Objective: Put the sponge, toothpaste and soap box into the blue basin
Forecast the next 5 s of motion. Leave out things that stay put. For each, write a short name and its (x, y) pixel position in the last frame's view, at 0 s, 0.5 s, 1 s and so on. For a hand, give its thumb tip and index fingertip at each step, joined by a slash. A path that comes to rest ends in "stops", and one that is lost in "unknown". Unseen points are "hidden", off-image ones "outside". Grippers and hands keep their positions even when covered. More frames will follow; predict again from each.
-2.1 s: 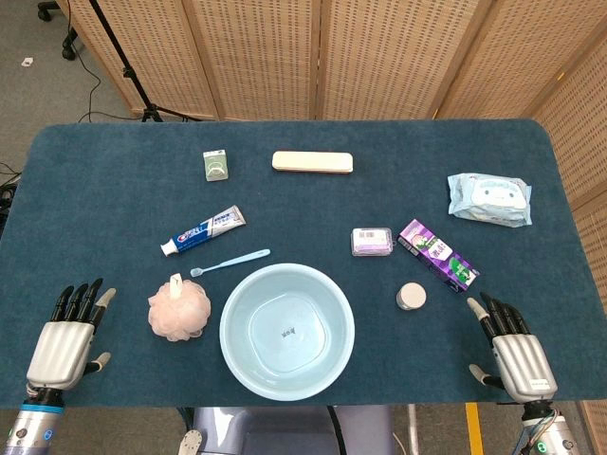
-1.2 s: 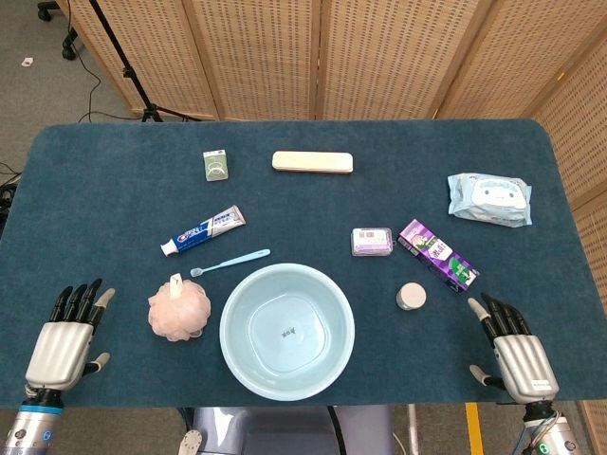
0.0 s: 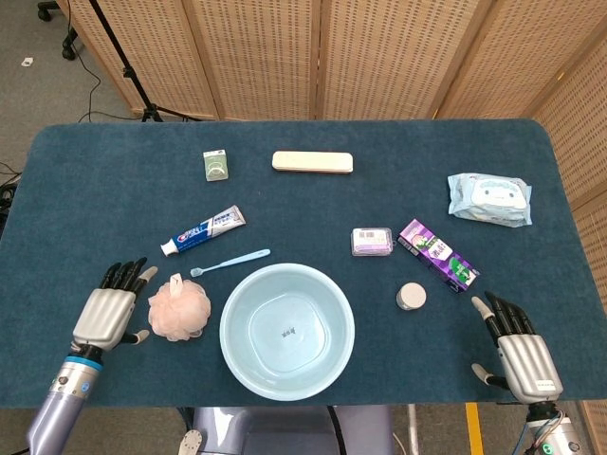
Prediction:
pink bath sponge: (179, 309) (183, 310) (184, 311) (182, 302) (178, 274) (200, 259) (263, 290) (277, 305) (264, 329) stops
left robot hand: (147, 332)/(156, 268) (168, 331)/(181, 275) (176, 331)/(184, 288) (175, 321)/(180, 284) (167, 298)/(167, 267) (187, 289)/(185, 256) (245, 319)/(249, 287) (259, 328)/(267, 297) (242, 319)/(257, 271) (170, 306)/(175, 246) (132, 305)/(132, 245)
right robot hand: (473, 365)/(473, 298) (474, 363)/(475, 296) (475, 362)/(477, 295) (475, 362)/(478, 295) (475, 362)/(477, 296) (476, 362)/(478, 295) (480, 360)/(486, 292) (483, 358)/(489, 290) (481, 359)/(486, 291) (476, 361)/(479, 294) (474, 362)/(476, 296)

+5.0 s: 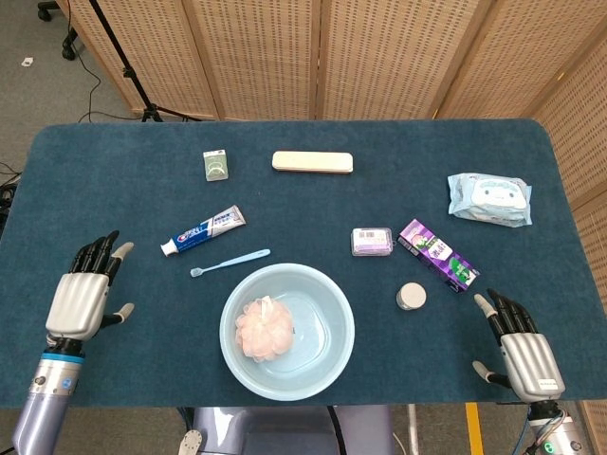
blue toothpaste tube: (205, 230) (205, 230) (205, 230) (205, 230) (206, 228) (205, 227) (203, 222) (201, 208) (198, 196) (221, 200) (267, 227)
left robot hand: (132, 305)/(132, 245) (135, 270)/(134, 213) (167, 256)/(166, 211) (175, 249)/(174, 211) (181, 247)/(180, 216) (185, 246)/(184, 219) (182, 238)/(181, 216) (184, 224)/(183, 201) (187, 211)/(187, 188) (217, 216)/(220, 193) (257, 250)/(264, 223)
right robot hand: (474, 362)/(476, 296) (477, 360)/(479, 293) (481, 356)/(485, 289) (479, 356)/(482, 290) (480, 355)/(485, 289) stops

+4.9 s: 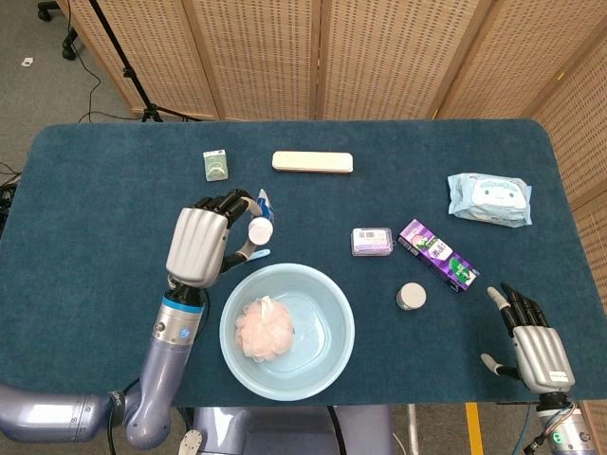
blue toothpaste tube: (263, 217) (283, 268) (292, 300) (290, 319) (277, 324) (274, 306) stops
left robot hand: (254, 240)/(260, 213) (270, 291)/(282, 263) (276, 323)/(289, 296) (275, 337)/(289, 307) (264, 339)/(289, 279) (225, 318)/(241, 252) (159, 316)/(165, 253) (128, 331)/(127, 271) stops
right robot hand: (482, 355)/(488, 288) (483, 355)/(489, 288) (482, 355)/(487, 288) (481, 355)/(487, 288) (482, 355)/(488, 287) (480, 356)/(486, 289) (477, 357)/(481, 290) (474, 357)/(475, 291) (458, 341)/(454, 278) (423, 309)/(409, 247) (392, 286)/(372, 226)

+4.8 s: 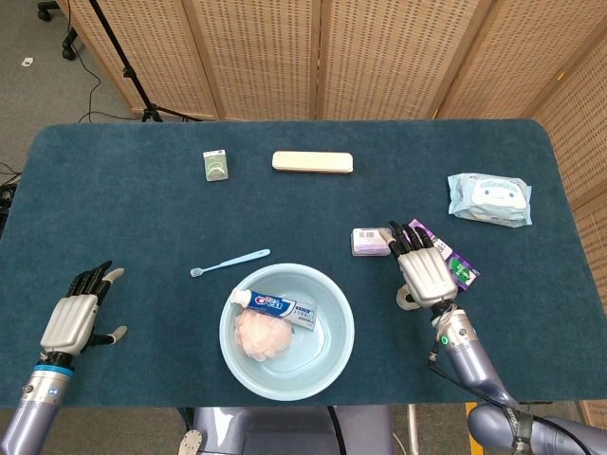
left robot hand: (125, 328)/(123, 270) (127, 327)/(125, 270) (130, 328)/(129, 271) (134, 329)/(133, 273) (135, 330)/(135, 274) (136, 329)/(136, 273) (136, 329)/(136, 273) (138, 329)/(138, 274) stops
right robot hand: (399, 292)/(380, 229) (381, 277)/(359, 220) (374, 264)/(351, 213) (377, 256)/(358, 212) (382, 253)/(368, 213) (385, 253)/(374, 218) (386, 252)/(377, 219) (389, 249)/(381, 215) (391, 248)/(383, 213) (390, 250)/(379, 213) (384, 253)/(372, 214)

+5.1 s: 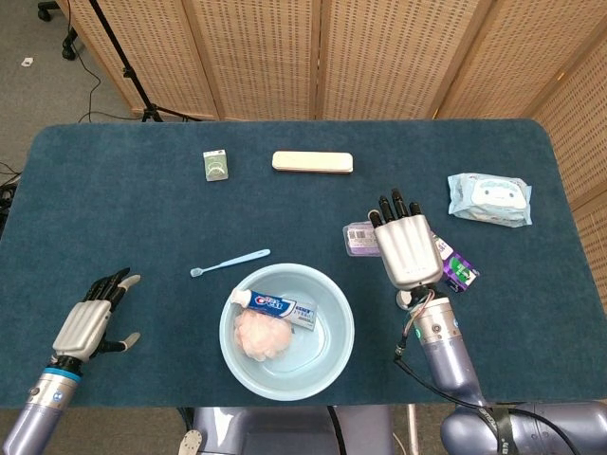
clear lilac soap box: (368, 239) (364, 257) (360, 278) (350, 302) (334, 318) (323, 330) (309, 348) (304, 355) stops
left robot hand: (138, 334)/(139, 276) (142, 337)/(144, 279) (145, 340)/(147, 282) (145, 340)/(148, 282) (144, 340)/(148, 282) (144, 340)/(147, 282) (143, 339)/(146, 281) (144, 338)/(147, 281) (146, 339)/(149, 283) (140, 331)/(138, 274) (131, 324)/(126, 266)
right robot hand: (382, 253)/(371, 214) (379, 271)/(367, 233) (373, 293)/(363, 255) (360, 319)/(351, 281) (342, 335)/(332, 301) (331, 347)/(320, 312) (337, 346)/(320, 299) (375, 320)/(358, 266) (437, 295)/(430, 239) (487, 308)/(488, 248) (508, 326)/(515, 258)

